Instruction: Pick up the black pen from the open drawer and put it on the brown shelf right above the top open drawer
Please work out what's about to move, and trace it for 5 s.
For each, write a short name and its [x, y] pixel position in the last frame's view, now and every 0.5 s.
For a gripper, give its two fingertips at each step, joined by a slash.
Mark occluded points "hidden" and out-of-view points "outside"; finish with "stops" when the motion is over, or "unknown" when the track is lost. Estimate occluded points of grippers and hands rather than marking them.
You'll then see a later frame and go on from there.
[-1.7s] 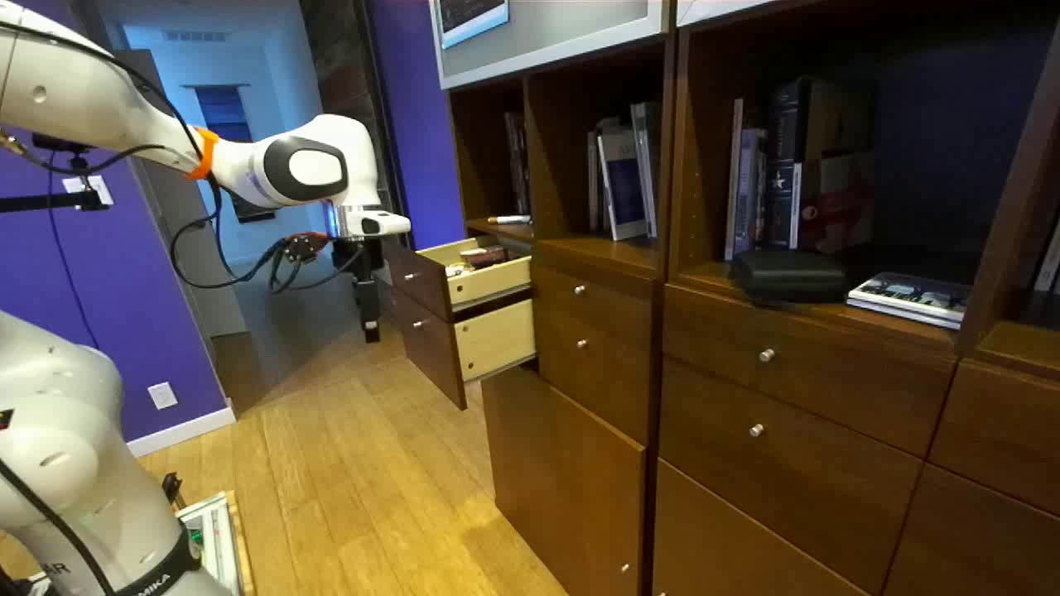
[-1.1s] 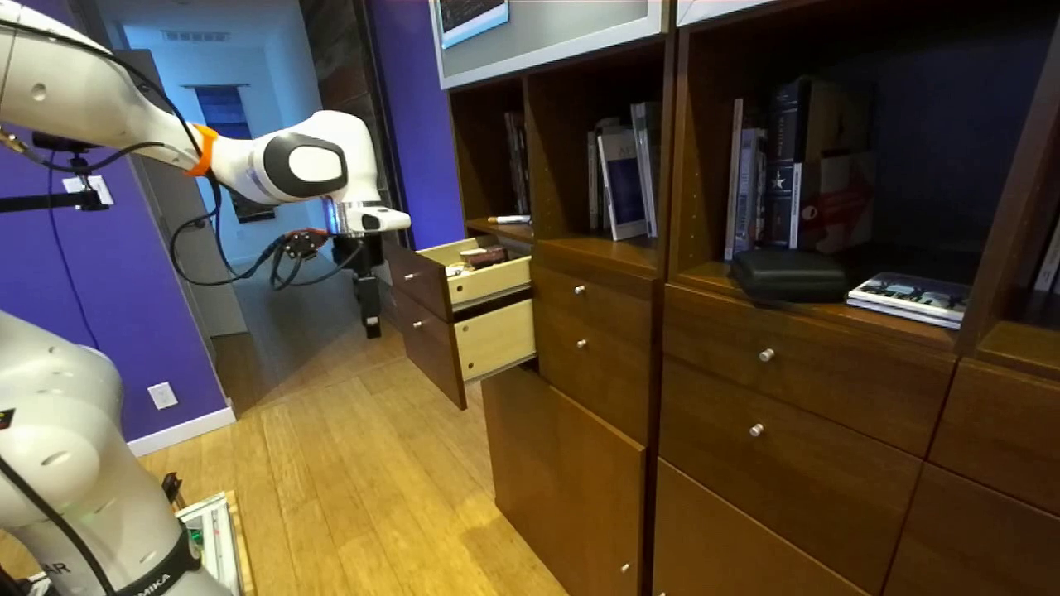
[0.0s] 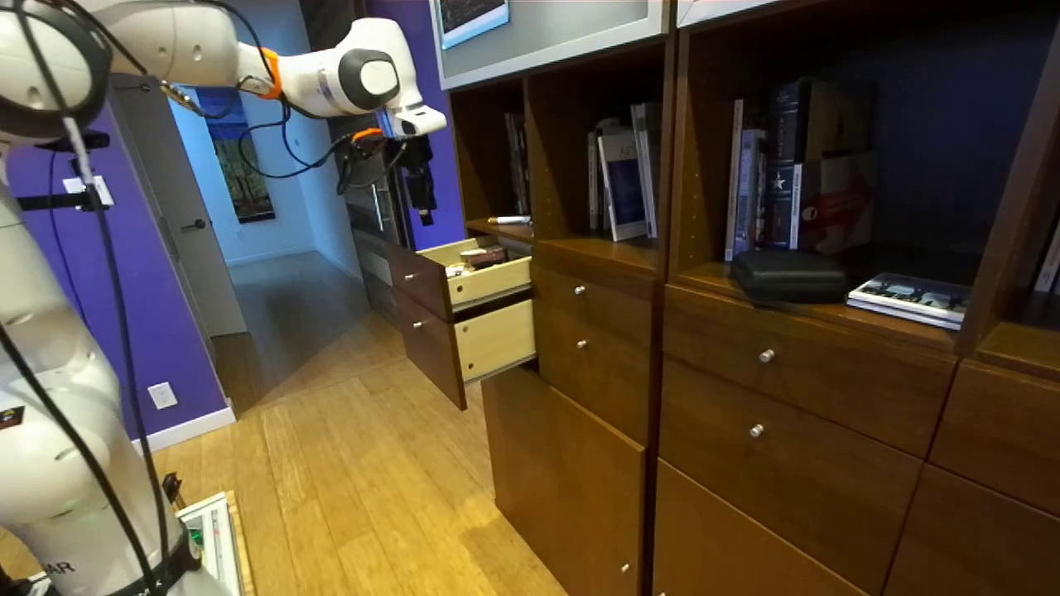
gripper: [430, 224]/[434, 209] [447, 239]/[458, 223] [448, 235]/[458, 218] [473, 241]/[479, 223] [482, 259]/[487, 241] [494, 266]/[498, 249] [495, 264]/[500, 249] [497, 261]/[500, 250] [500, 264]/[503, 249] [501, 273]/[504, 261] [501, 278]/[503, 264]

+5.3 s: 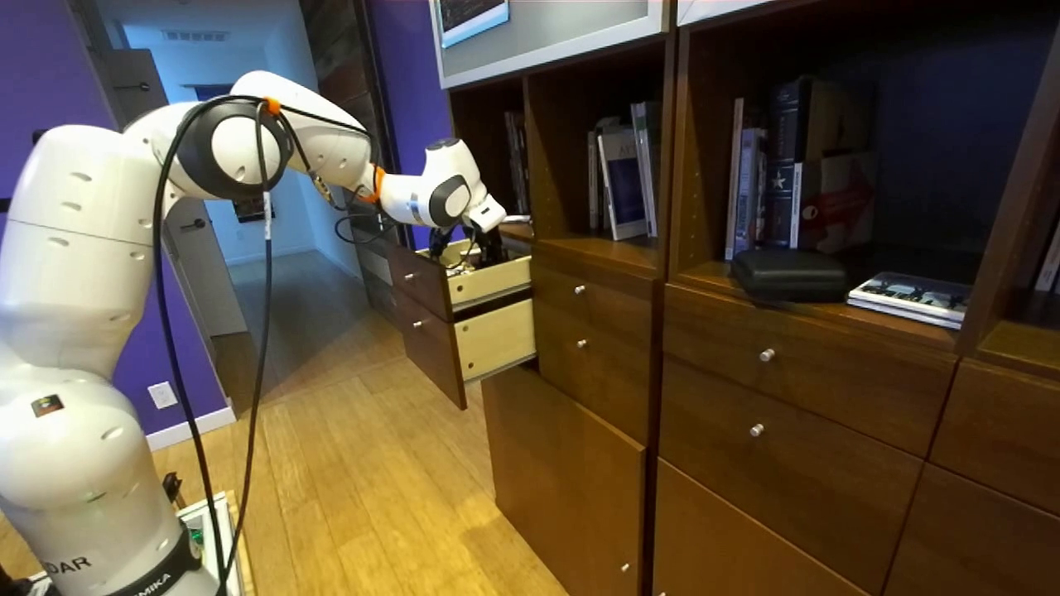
black pen: [492, 263] [492, 263] [492, 263] [489, 263] [487, 262] [482, 257] [474, 244] [466, 227] [461, 210] [477, 206] [491, 209]
gripper: [501, 277]/[503, 264] [498, 272]/[500, 260] [504, 273]/[505, 264] [506, 269]/[506, 265] [500, 263]/[500, 260] [486, 258]/[487, 255] [478, 246]/[478, 243] [467, 233]/[468, 230] [470, 212]/[470, 209] [488, 209]/[488, 206] [501, 213]/[501, 210]

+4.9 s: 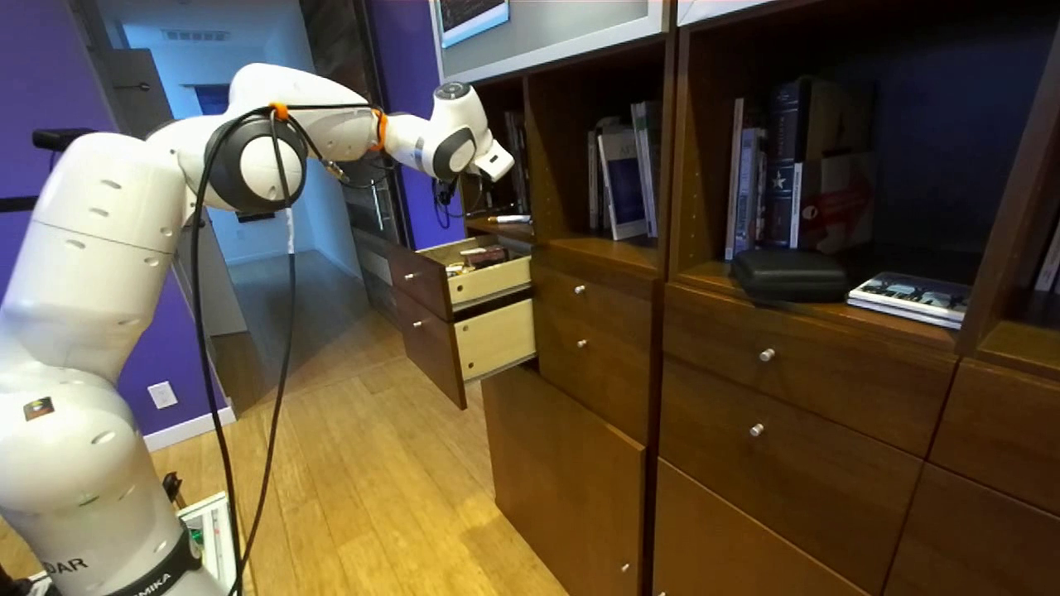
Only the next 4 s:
gripper: [500, 213]/[500, 210] [510, 215]/[510, 212] [514, 217]/[515, 214] [516, 223]/[517, 212] [513, 222]/[514, 199] [498, 221]/[497, 197] [481, 216]/[480, 195] [453, 212]/[448, 195] [429, 209]/[418, 199]

